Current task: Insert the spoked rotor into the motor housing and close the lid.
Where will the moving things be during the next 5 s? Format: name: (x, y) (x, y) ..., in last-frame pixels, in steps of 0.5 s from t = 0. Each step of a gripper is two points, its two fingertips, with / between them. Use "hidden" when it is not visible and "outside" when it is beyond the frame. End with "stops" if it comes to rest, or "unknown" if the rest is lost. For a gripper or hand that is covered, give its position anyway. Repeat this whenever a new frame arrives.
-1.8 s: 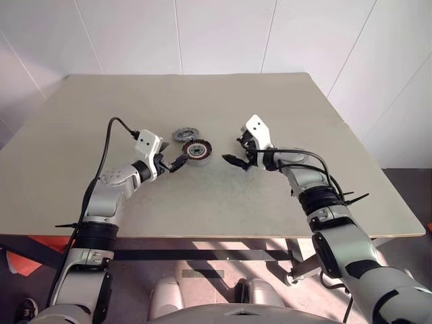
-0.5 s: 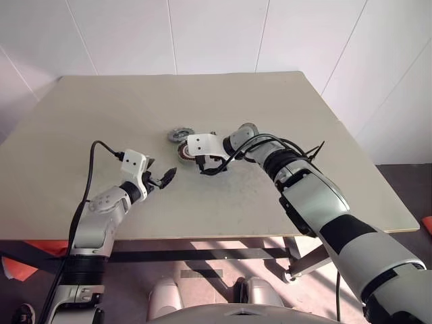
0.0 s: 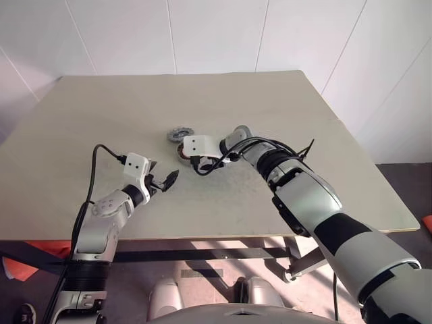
motor housing with copper coils: (191, 153) (205, 146) (200, 146) (206, 148) (206, 154) (204, 167) (203, 179) (203, 182) stops
round gray metal lid: (181, 134) (215, 122) (207, 128) (212, 130) (212, 136) (209, 146) (205, 154) (204, 156) (207, 156) stops
left gripper: (179, 169)/(157, 161) (178, 167)/(155, 158) (178, 166)/(155, 157) (179, 167)/(157, 159) (181, 168)/(159, 160) (182, 169)/(161, 161) (181, 169)/(160, 161) (180, 168)/(158, 159) (185, 166)/(164, 156) (188, 165)/(168, 155) (188, 165)/(168, 155)
right gripper: (191, 160)/(190, 151) (200, 153)/(200, 144) (200, 153)/(200, 144) (206, 155)/(206, 147) (208, 165)/(209, 155) (209, 178)/(209, 167) (207, 190)/(205, 177) (207, 188)/(204, 176) (214, 166)/(217, 156) (222, 153)/(228, 145) (225, 159)/(231, 152)

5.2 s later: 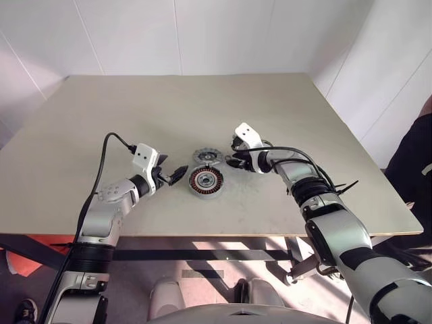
right gripper: (226, 162)/(232, 155) (226, 158)/(230, 152) (230, 150)/(232, 146) (223, 148)/(225, 144) (202, 171)/(205, 166) (203, 178)/(207, 174) (204, 179)/(208, 176) (204, 180)/(207, 177) (200, 186)/(209, 171) (205, 174)/(208, 171) (203, 178)/(206, 175)

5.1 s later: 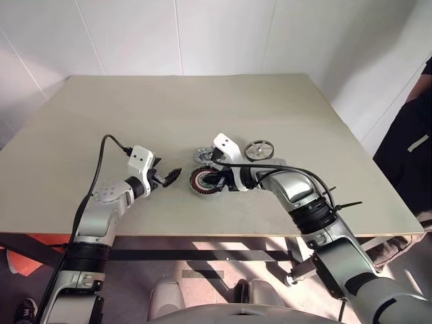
motor housing with copper coils: (206, 182) (209, 182) (209, 182) (209, 182) (209, 182) (209, 182) (209, 182) (210, 181) (212, 177) (216, 174) (220, 169)
spoked rotor: (259, 151) (262, 152) (262, 152) (260, 149) (247, 131) (232, 147) (218, 162) (206, 174) (208, 173) (213, 170) (216, 164)
right gripper: (203, 179)/(206, 176) (237, 140)/(242, 145) (273, 141)/(276, 145) (259, 150)/(263, 153) (248, 134)/(252, 138) (234, 149)/(238, 154) (220, 164)/(224, 169) (209, 174)/(213, 178) (213, 162)/(217, 168) (218, 161)/(221, 166) (220, 160)/(223, 163)

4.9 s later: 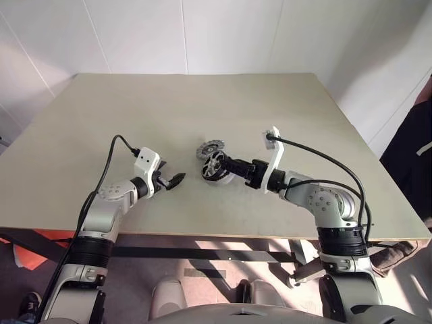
motor housing with copper coils: (219, 170) (223, 163) (233, 160) (236, 159) (234, 160) (235, 161) (232, 160) (231, 159) (230, 158) (230, 155) (230, 151)
round gray metal lid: (210, 149) (214, 144) (215, 143) (215, 143) (214, 144) (215, 144) (211, 143) (210, 143) (211, 142) (214, 139) (219, 131)
spoked rotor: (215, 166) (221, 158) (233, 157) (236, 157) (234, 157) (235, 158) (232, 157) (231, 157) (230, 155) (230, 153) (230, 149)
left gripper: (186, 173)/(166, 161) (186, 173)/(166, 161) (186, 173)/(166, 161) (186, 173)/(166, 161) (186, 173)/(166, 161) (194, 161)/(175, 150) (199, 160)/(179, 148) (197, 160)/(177, 149) (196, 161)/(176, 150) (195, 161)/(175, 151) (195, 163)/(174, 153)
right gripper: (219, 160)/(221, 165) (223, 158)/(229, 155) (234, 143)/(247, 136) (236, 138)/(249, 131) (226, 159)/(234, 152) (231, 129)/(237, 126) (238, 157)/(240, 148) (243, 163)/(244, 152) (244, 163)/(243, 152) (238, 165)/(237, 154) (232, 160)/(232, 149)

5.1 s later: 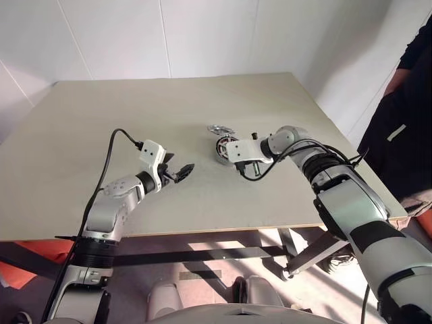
motor housing with copper coils: (229, 151) (224, 153) (214, 176) (200, 173) (185, 172) (186, 172) (188, 172) stops
round gray metal lid: (221, 130) (231, 140) hidden hidden (218, 167) (217, 163) stops
spoked rotor: (229, 148) (225, 148) (213, 172) (199, 170) (185, 170) (186, 169) (188, 169) stops
left gripper: (194, 164)/(174, 154) (194, 171)/(173, 162) (159, 165)/(134, 158) (163, 173)/(140, 165) (169, 178)/(146, 171) (176, 169)/(153, 161) (188, 152)/(167, 144) (191, 161)/(174, 155) (189, 163)/(176, 159) (187, 166)/(180, 162) (187, 167)/(180, 164)
right gripper: (231, 159)/(231, 148) (222, 161)/(228, 148) (202, 178)/(207, 167) (189, 166)/(198, 153) (178, 153)/(191, 138) (187, 144)/(195, 138) (238, 154)/(248, 145) (242, 158)/(254, 150) (244, 162)/(257, 156) (243, 168)/(254, 164) (231, 171)/(236, 176)

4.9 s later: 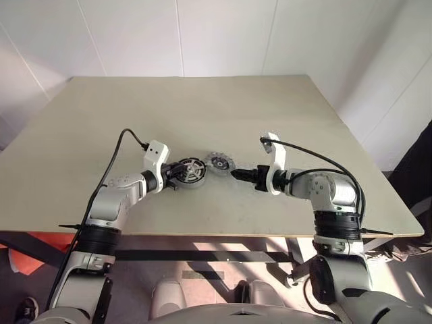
round gray metal lid: (220, 163) (219, 164) (219, 164) (217, 162) (217, 154) (219, 160) (220, 163) (218, 163) (216, 161) (214, 156) (212, 151)
right gripper: (231, 172)/(235, 176) (234, 166)/(242, 176) (223, 166)/(231, 178) (221, 163)/(229, 171) (223, 155)/(227, 160) (214, 157)/(218, 161) (230, 158)/(235, 163) (223, 163)/(231, 175) (219, 158)/(228, 171) (212, 149)/(223, 163) (205, 140)/(217, 155)

